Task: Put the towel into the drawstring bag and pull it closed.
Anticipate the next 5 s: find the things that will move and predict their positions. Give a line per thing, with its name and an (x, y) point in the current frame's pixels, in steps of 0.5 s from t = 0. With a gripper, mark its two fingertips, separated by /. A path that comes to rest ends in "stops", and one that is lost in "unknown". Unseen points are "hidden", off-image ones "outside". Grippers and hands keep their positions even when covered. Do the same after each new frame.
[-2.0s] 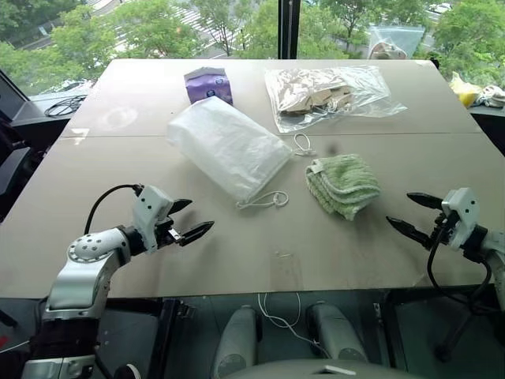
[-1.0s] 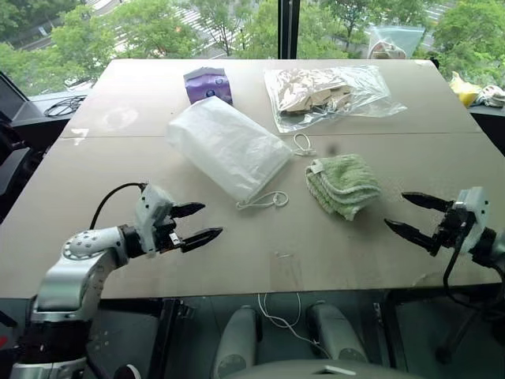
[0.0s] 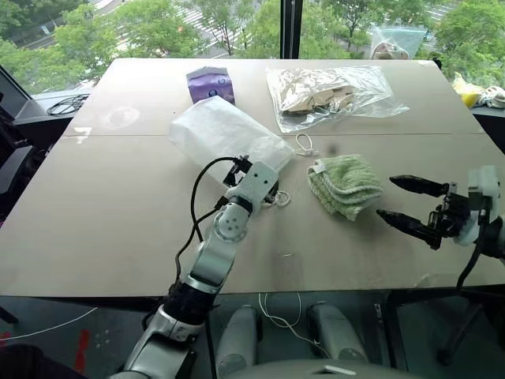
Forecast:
white drawstring bag: (229, 148) (229, 148) (228, 147) (223, 140) (219, 137) (215, 133) (230, 130) (235, 131) (237, 137) (239, 135) (267, 127)
green towel: (343, 186) (343, 186) (343, 186) (343, 186) (343, 186) (343, 186) (343, 186) (344, 187) (342, 194) (328, 211) (297, 221)
left gripper: (251, 163)/(275, 182) (241, 155)/(265, 179) (246, 158)/(267, 180) (230, 146)/(253, 166) (227, 146)/(247, 163) (230, 150)/(238, 156) (245, 144)/(250, 148) (249, 144)/(253, 148) (250, 144)/(254, 147) (249, 139)/(252, 142) (270, 151)/(273, 154)
right gripper: (389, 178)/(376, 211) (395, 173)/(380, 205) (396, 171)/(379, 202) (396, 168)/(379, 200) (396, 167)/(378, 199) (397, 167)/(379, 199) (395, 156)/(369, 177) (355, 175)/(340, 188) (346, 191)/(340, 197) (335, 207)/(332, 211) (300, 215)/(300, 219)

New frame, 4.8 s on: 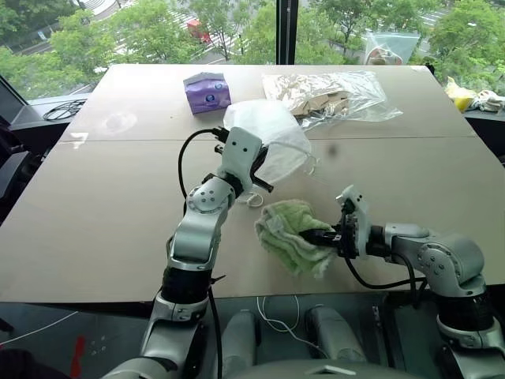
white drawstring bag: (267, 140) (268, 112) (268, 112) (261, 123) (262, 115) (283, 127) (280, 143) (281, 149) (283, 152) stops
green towel: (295, 236) (299, 204) (300, 186) (300, 171) (298, 146) (292, 148) (290, 156) (291, 159) stops
left gripper: (265, 145)/(268, 148) (275, 158)/(278, 162) (282, 167)/(285, 171) (289, 171)/(291, 174) (303, 167)/(305, 171) (312, 152)/(314, 156) (303, 141)/(305, 144) (301, 137)/(305, 140) (302, 136)/(309, 139) (298, 140)/(315, 147) (293, 189)/(308, 207)
right gripper: (301, 232)/(300, 236) (300, 195)/(299, 199) (300, 176)/(299, 180) (302, 167)/(300, 171) (303, 150)/(300, 154) (300, 148)/(294, 155) (309, 164)/(293, 172) (324, 169)/(309, 175) (339, 166)/(331, 170) (353, 159)/(349, 162) (352, 157)/(349, 160)

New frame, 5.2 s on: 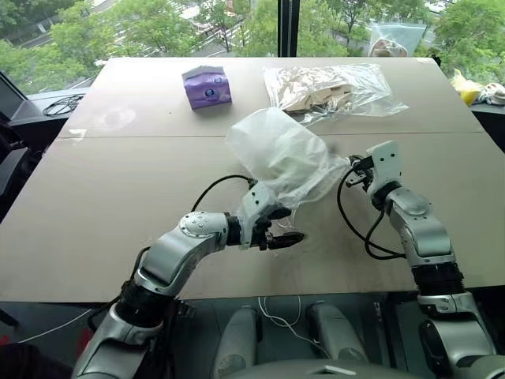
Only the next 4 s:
white drawstring bag: (285, 155) (285, 155) (282, 129) (279, 126) (290, 126) (295, 130) (300, 135) (302, 139) (301, 140)
green towel: (293, 161) (293, 161) (288, 135) hidden hidden hidden hidden hidden hidden
left gripper: (291, 212)/(305, 235) (294, 209)/(297, 212) (265, 156)/(269, 159) (239, 130)/(243, 133) (198, 133)/(202, 135) (184, 140)/(188, 142) (170, 147)/(173, 149) (169, 158)/(175, 163) (216, 186)/(228, 205)
right gripper: (352, 156)/(349, 159) (351, 156)/(348, 159) (388, 115)/(385, 118) (421, 112)/(417, 115) (470, 131)/(467, 134) (477, 149)/(474, 152) (484, 166)/(480, 169) (470, 176)/(463, 182) (407, 183)/(386, 199)

